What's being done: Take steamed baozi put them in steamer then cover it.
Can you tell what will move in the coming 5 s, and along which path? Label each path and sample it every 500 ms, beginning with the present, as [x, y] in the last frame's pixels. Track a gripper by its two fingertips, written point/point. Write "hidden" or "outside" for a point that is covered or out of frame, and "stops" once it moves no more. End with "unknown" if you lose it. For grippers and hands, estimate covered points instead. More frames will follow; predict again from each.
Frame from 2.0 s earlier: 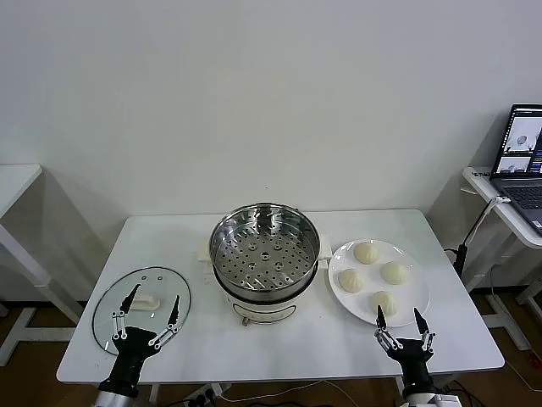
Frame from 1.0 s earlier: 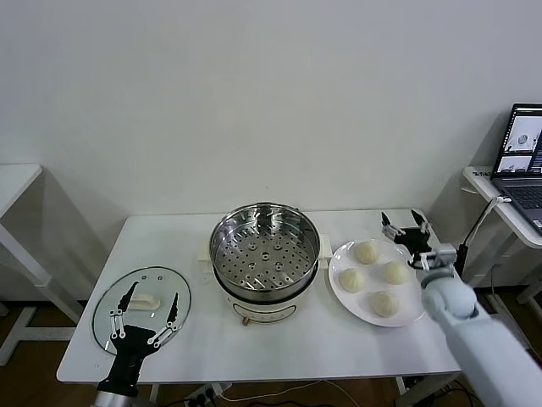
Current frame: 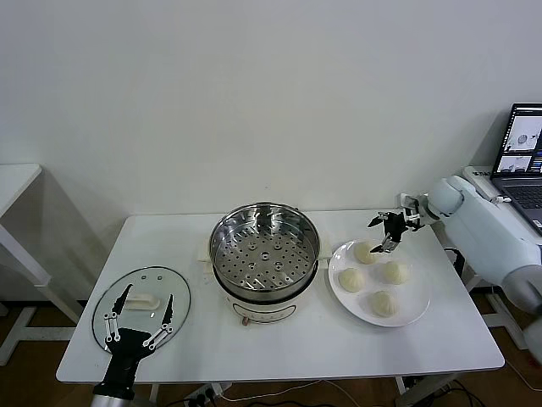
white baozi: [366, 253] [366, 253] [365, 252] [362, 246] [349, 219] [305, 202] [273, 218] [265, 227] [263, 231] stops
right gripper: [370, 252]/[368, 226] [373, 261]/[368, 237] [371, 263]/[364, 240] [366, 257]/[361, 237] [354, 227]/[343, 209] [316, 206]/[295, 193] [287, 217]/[261, 208] [283, 221]/[253, 213] [290, 217]/[253, 208] [318, 214]/[290, 195] [355, 248]/[339, 224]

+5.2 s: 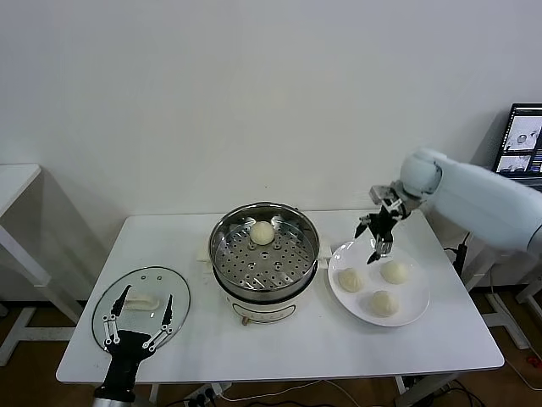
white baozi: [351, 280] [351, 280] [352, 277] [355, 268] [335, 227] [285, 232] [252, 247] [239, 255] stops
right gripper: [368, 263]/[355, 237] [358, 286]/[348, 261] [356, 289]/[347, 265] [358, 279]/[350, 258] [339, 238]/[329, 216] [288, 242]/[277, 219] [256, 257]/[245, 234] [247, 261]/[236, 237] [252, 257]/[236, 231] [339, 246]/[321, 220] [389, 284]/[372, 258]

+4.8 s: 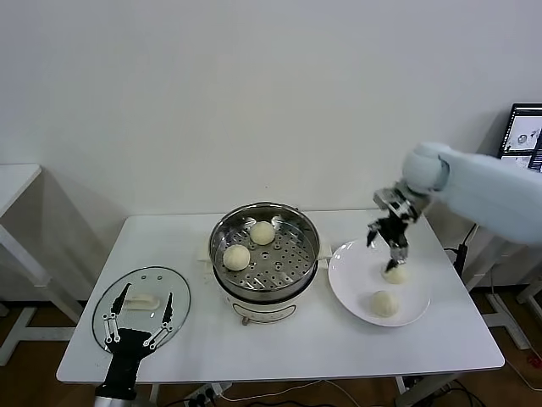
white baozi: [384, 304] [384, 304] [375, 284] [364, 258] [348, 237] [300, 247] [274, 264] [271, 273] stops
right gripper: [385, 272]/[368, 246] [393, 302]/[378, 276] [386, 292]/[370, 268] [373, 267]/[357, 245] [356, 246]/[338, 227] [313, 249]/[287, 242] [289, 261]/[260, 261] [296, 260]/[266, 255] [313, 242]/[282, 227] [356, 227]/[330, 204] [404, 257]/[391, 233]

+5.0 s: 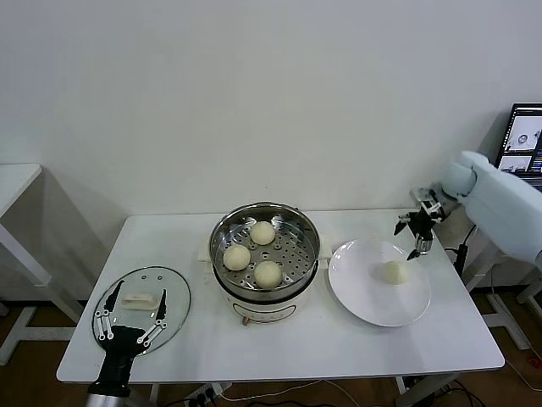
white baozi: [394, 272] [394, 272] [394, 271] [367, 260] [332, 246] [297, 233] [293, 241] [292, 246] [291, 250] stops
left gripper: [123, 281]/[165, 289] [119, 282]/[163, 290] [119, 282]/[162, 290] [119, 279]/[162, 288] [120, 277]/[163, 286] [120, 274]/[163, 283] [117, 274]/[160, 282] [114, 273]/[158, 281] [112, 273]/[155, 281] [105, 263]/[148, 271] [109, 255]/[146, 269]
right gripper: [407, 259]/[395, 235] [401, 280]/[392, 255] [398, 281]/[391, 259] [370, 271]/[362, 249] [337, 257]/[326, 236] [303, 243]/[290, 222] [298, 246]/[283, 224] [296, 246]/[281, 222] [294, 246]/[279, 220] [269, 187]/[271, 153] [312, 153]/[340, 131]

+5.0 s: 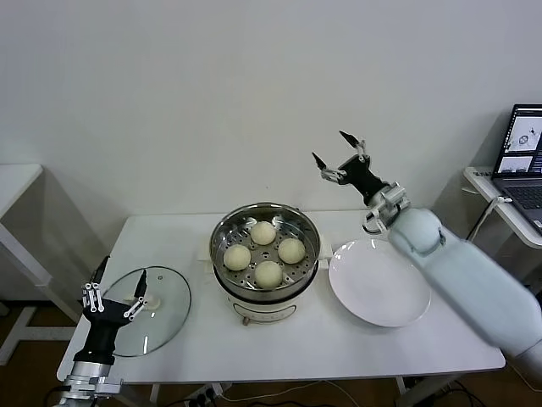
glass lid with white handle: [141, 310] [141, 310] [141, 310] [141, 310] [141, 310] [141, 310] [141, 310] [139, 309] [113, 270] [178, 235] [241, 232]
left gripper: [109, 255]/[146, 269] [114, 271]/[141, 287] [119, 287]/[136, 304] [126, 287]/[139, 303] [130, 281]/[141, 299] [135, 277]/[144, 291] [137, 282]/[141, 288] [135, 283]/[136, 288] [102, 242]/[105, 248] [164, 204]/[167, 210] [227, 199]/[229, 205]
right gripper: [312, 153]/[340, 131] [336, 192]/[365, 180] [360, 231]/[391, 228] [364, 246]/[395, 246] [363, 249]/[394, 249] [360, 249]/[392, 249] [358, 248]/[390, 247] [355, 248]/[387, 248] [355, 247]/[387, 247] [360, 247]/[392, 247] [361, 248]/[393, 247]

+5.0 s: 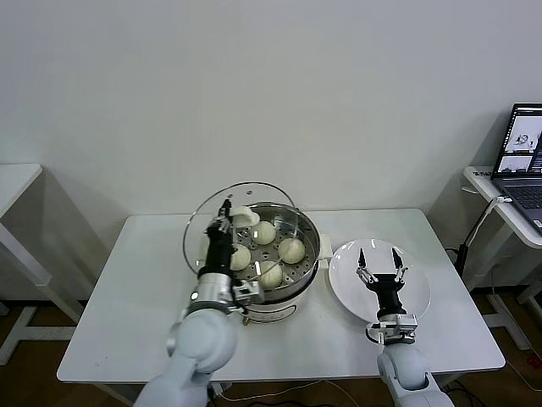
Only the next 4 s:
glass lid with white handle: [241, 232] [264, 237] [268, 241] [266, 243] stops
left gripper: [227, 199]/[229, 205] [254, 202]/[256, 208] [262, 207]/[263, 212] [261, 209]/[263, 214] [261, 212]/[263, 217] [259, 211]/[260, 218] [256, 209]/[255, 217] [235, 211]/[241, 221] [187, 218]/[213, 232]

